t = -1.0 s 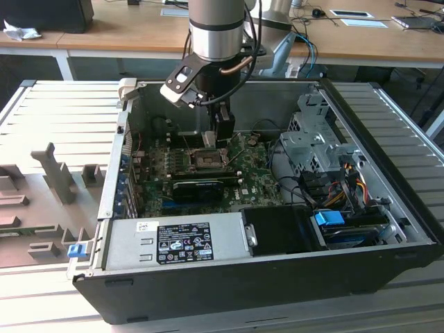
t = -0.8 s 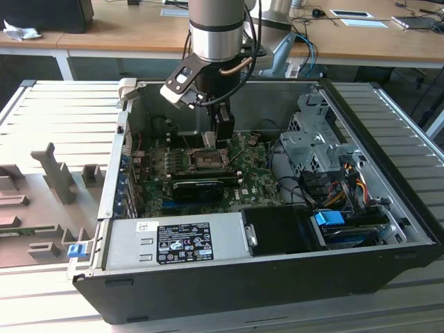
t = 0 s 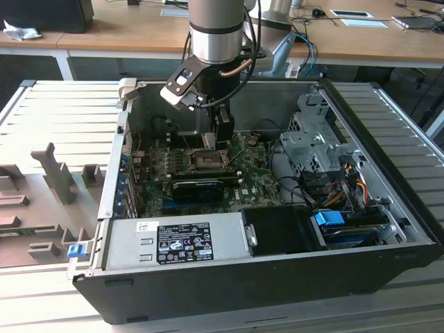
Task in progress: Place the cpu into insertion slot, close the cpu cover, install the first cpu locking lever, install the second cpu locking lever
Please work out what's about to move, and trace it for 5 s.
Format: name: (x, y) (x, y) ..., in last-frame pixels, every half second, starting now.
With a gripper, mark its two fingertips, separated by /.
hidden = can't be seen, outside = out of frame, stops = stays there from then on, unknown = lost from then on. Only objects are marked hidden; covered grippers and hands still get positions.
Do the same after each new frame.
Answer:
square silver CPU: (212, 141) (212, 141) (212, 142) (212, 143) (212, 143) (211, 147) (210, 151) (208, 155) (207, 157) stops
gripper: (221, 154)/(216, 139) (221, 155)/(216, 140) (221, 155)/(216, 140) (221, 155)/(216, 140) (220, 157)/(216, 142) (220, 159)/(216, 144) (219, 164)/(216, 149) (213, 169)/(210, 155) stops

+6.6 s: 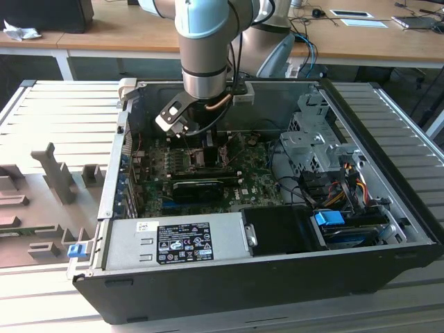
gripper: (211, 172)/(209, 156) (211, 172)/(209, 156) (211, 172)/(208, 156) (211, 171)/(209, 154) (211, 168)/(209, 156) (210, 163)/(210, 160) (210, 160)/(210, 160) (210, 158)/(210, 158) (213, 158)/(213, 158) stops

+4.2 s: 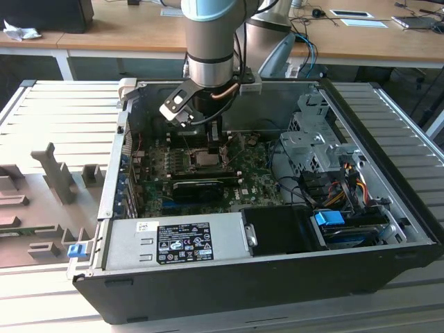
gripper: (214, 158)/(214, 158) (215, 157)/(215, 157) (215, 153)/(215, 153) (216, 145)/(216, 145) (216, 142)/(216, 142) (220, 142)/(220, 141) (222, 142)/(222, 141) (225, 141)/(225, 141) (230, 141)/(230, 141) (235, 141)/(235, 141) (238, 140)/(238, 140)

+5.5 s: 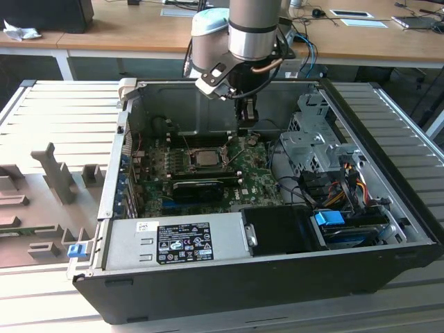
metal CPU socket cover: (234, 148) (234, 148) (234, 148) (234, 148) (233, 148) (232, 148) (231, 148) (230, 147) (226, 147) (219, 149) (208, 157)
gripper: (243, 140)/(243, 140) (247, 140)/(247, 140) (252, 140)/(252, 139) (255, 140)/(255, 140) (255, 143)/(255, 143) (253, 145)/(253, 145) (248, 145)/(248, 145) (245, 145)/(245, 145) (237, 146)/(237, 146) (227, 148)/(227, 148) (224, 151)/(224, 151)

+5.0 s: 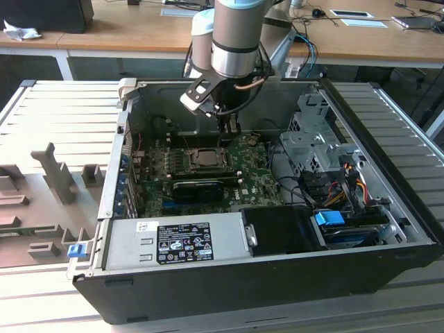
gripper: (224, 151)/(224, 151) (219, 153)/(219, 153) (215, 156)/(215, 155) (205, 158)/(205, 158) (202, 162)/(202, 162) (201, 163)/(201, 163) (201, 164)/(200, 164) (201, 162)/(201, 162) (203, 161)/(203, 161) (207, 161)/(207, 161) (208, 161)/(208, 161)

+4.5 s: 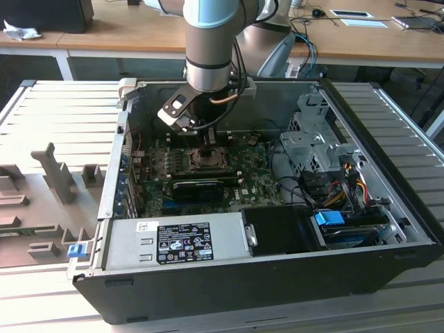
gripper: (207, 161)/(207, 161) (208, 161)/(208, 161) (208, 159)/(208, 159) (208, 158)/(208, 158) (208, 157)/(208, 157) (208, 156)/(208, 156) (208, 155)/(208, 155) stops

